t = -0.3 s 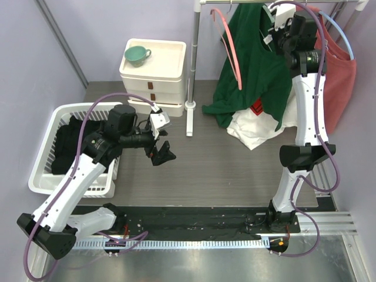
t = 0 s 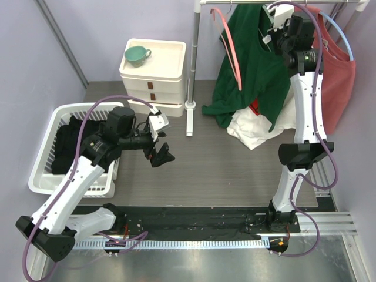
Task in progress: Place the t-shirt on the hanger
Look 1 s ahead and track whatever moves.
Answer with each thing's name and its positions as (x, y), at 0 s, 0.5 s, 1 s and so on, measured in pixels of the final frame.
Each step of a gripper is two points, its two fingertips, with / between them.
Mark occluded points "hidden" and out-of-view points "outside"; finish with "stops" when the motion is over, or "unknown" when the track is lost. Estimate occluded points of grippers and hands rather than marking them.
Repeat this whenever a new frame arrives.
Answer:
pale teal hanger: (268, 28) (271, 30) (274, 32)
robot's left gripper: (167, 137)/(175, 158) (164, 141)/(172, 161) (141, 134)/(158, 147)
robot's right gripper: (276, 40)/(279, 39) (269, 42)/(282, 36) (282, 49)/(315, 35)

